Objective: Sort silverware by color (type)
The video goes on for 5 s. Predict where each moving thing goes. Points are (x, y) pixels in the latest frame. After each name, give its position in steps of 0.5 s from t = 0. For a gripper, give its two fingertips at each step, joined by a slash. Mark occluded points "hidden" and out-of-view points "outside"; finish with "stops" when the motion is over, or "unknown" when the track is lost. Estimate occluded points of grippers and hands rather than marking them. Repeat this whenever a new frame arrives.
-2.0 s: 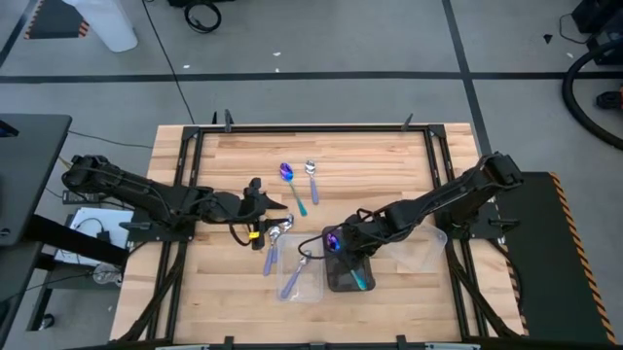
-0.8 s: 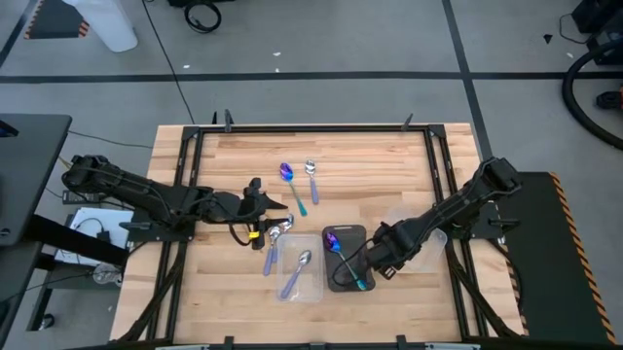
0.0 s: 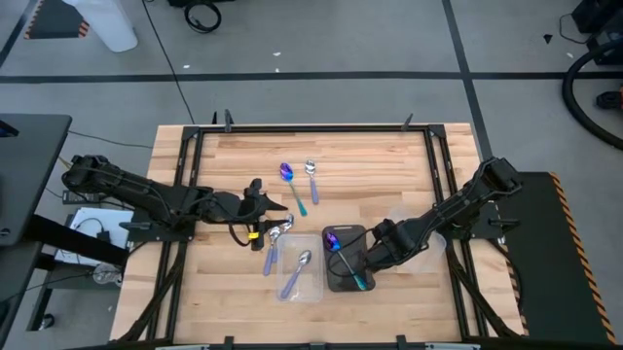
clear plastic container: (415, 240) (412, 247) (412, 251) (409, 251) stops
robot's left gripper: (288, 209)/(289, 220) (289, 208)/(290, 219) (289, 213)/(289, 224) (286, 221)/(285, 232) (282, 226)/(281, 237) (267, 219)/(269, 229) (258, 216)/(261, 225) (256, 219)/(259, 228) (252, 226)/(257, 233) (259, 222)/(264, 229) (262, 218)/(267, 224)
robot's right gripper: (391, 258)/(395, 256) (385, 260)/(390, 259) (380, 256)/(384, 257) (376, 252)/(382, 253) (380, 250)/(390, 249) (357, 215)/(366, 209) (329, 209)/(335, 201) (320, 196)/(325, 189) (315, 191)/(320, 185) (310, 192)/(314, 185) (308, 190)/(312, 183)

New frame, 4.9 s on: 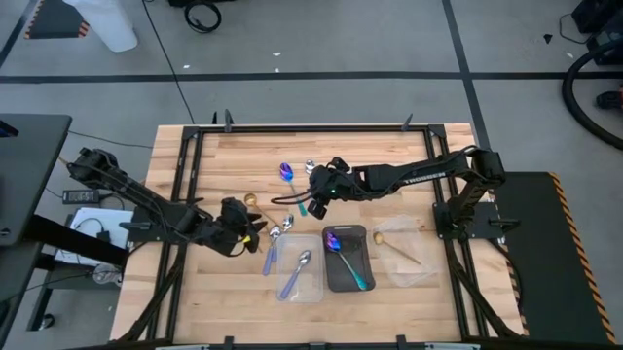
gold spoon: (262, 211) (262, 211) (262, 211) (262, 211) (259, 210) (257, 210) (257, 211) (260, 210) (267, 204) (285, 190) (301, 185)
gold spoon: (259, 215) (259, 215) (259, 215) hidden hidden hidden hidden hidden (244, 205) hidden hidden
robot's left gripper: (262, 216)/(267, 223) (255, 229)/(261, 234) (252, 217)/(259, 221) (255, 212)/(262, 215) (250, 212)/(257, 215) (249, 212)/(251, 213) (251, 212)/(252, 213) (254, 210)/(255, 211) (263, 201)/(264, 201) (289, 190)/(290, 190) (303, 181)/(303, 183)
robot's right gripper: (308, 190)/(312, 183) (307, 194)/(311, 187) (307, 201)/(310, 194) (305, 202)/(309, 194) (303, 206)/(306, 198) (304, 213)/(306, 205) (305, 213)/(308, 206) (313, 215)/(316, 207) (313, 216)/(315, 208) (308, 209)/(311, 201) (310, 201)/(314, 193)

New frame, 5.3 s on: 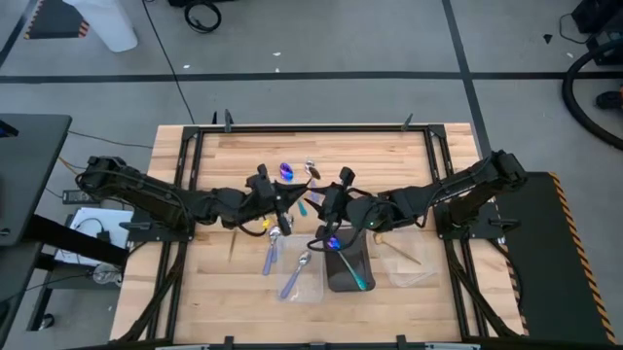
gold spoon: (305, 188) (305, 189) (306, 192) (307, 193) (315, 198) (337, 203) (355, 210) (371, 217) (386, 226) (397, 243) (398, 250)
robot's left gripper: (307, 185)/(307, 186) (307, 188)/(307, 190) (307, 188)/(307, 190) (304, 186)/(307, 194) (291, 197)/(298, 210) (294, 200)/(299, 211) (296, 194)/(301, 205) stops
robot's right gripper: (305, 199)/(309, 190) (298, 197)/(302, 188) (296, 192)/(299, 186) (298, 191)/(298, 189) (309, 198)/(310, 197) (334, 211)/(334, 209) (355, 224)/(356, 222) (378, 228)/(379, 226) (392, 236)/(393, 235) (407, 247)/(408, 246) (411, 254)/(412, 253)

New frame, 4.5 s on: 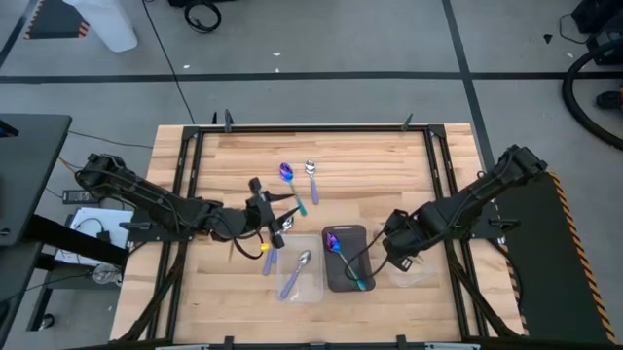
robot's left gripper: (295, 195)/(299, 206) (294, 195)/(299, 206) (294, 195)/(299, 206) (293, 195)/(299, 206) (280, 203)/(286, 212) (259, 206)/(267, 212) (257, 210)/(265, 215) (259, 211)/(267, 215) (259, 212)/(268, 215) (262, 209)/(271, 210) (267, 212)/(276, 213)
robot's right gripper: (407, 247)/(408, 246) (411, 254)/(412, 253) (408, 257)/(409, 256) (404, 259)/(407, 255) (384, 241)/(387, 236) (369, 215)/(372, 210) (362, 208)/(365, 202) (355, 210)/(358, 204) (348, 197)/(351, 190) (338, 197)/(339, 190) (338, 201)/(338, 194)

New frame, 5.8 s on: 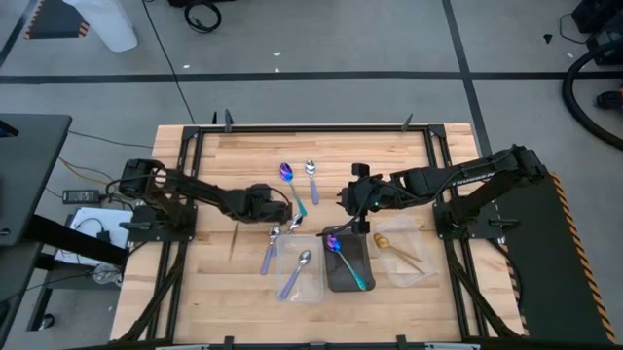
gold spoon: hidden hidden hidden (272, 198) (288, 186) (304, 181) (319, 181) (320, 188) (319, 190) (319, 190) (323, 196)
silver spoon with lavender handle: (270, 250) (263, 250) (256, 251) stops
silver spoon with lavender handle: (286, 235) (277, 240) (268, 244) (263, 247) stops
robot's left gripper: (270, 209)/(279, 209) (269, 207)/(275, 207) (266, 196)/(266, 196) (273, 190)/(273, 190) (293, 177)/(293, 177) (317, 176)/(317, 177) (325, 177)/(325, 177) (324, 187)/(324, 188) (322, 188)/(322, 189) (322, 187)/(322, 188) (325, 185)/(324, 198)
robot's right gripper: (337, 203)/(337, 196) (336, 208)/(336, 201) (338, 211)/(337, 204) (338, 211)/(338, 204) (334, 208)/(335, 201) (328, 202)/(330, 195) (324, 195)/(330, 184) (318, 197)/(323, 186) (313, 195)/(316, 186) (313, 193)/(313, 192) (315, 199)/(316, 197)

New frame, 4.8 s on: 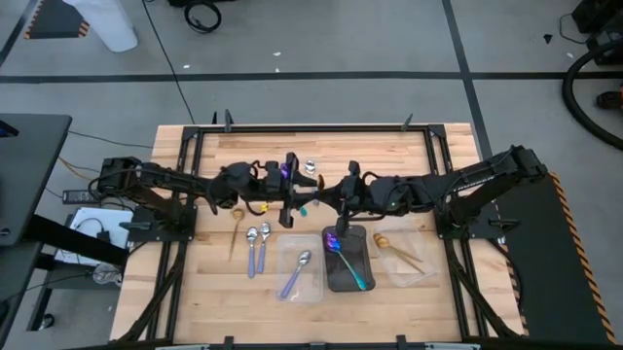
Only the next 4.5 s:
gold spoon: (319, 191) (328, 204) (336, 217) (359, 227) (382, 237) (396, 246) (397, 249) stops
robot's left gripper: (324, 184)/(324, 193) (323, 192)/(322, 205) (315, 203)/(314, 215) (313, 205)/(313, 216) (312, 205)/(312, 217) (311, 205)/(312, 216) (310, 203)/(311, 214) (309, 203)/(311, 214) (303, 193)/(307, 203) (285, 186)/(292, 195)
robot's right gripper: (314, 195)/(315, 193) (320, 206)/(321, 204) (336, 226)/(336, 225) (374, 237)/(375, 235) (394, 239)/(395, 238) (401, 250)/(403, 249) (405, 253)/(406, 252) (404, 255)/(405, 254) (401, 257)/(405, 252) (385, 243)/(386, 237)

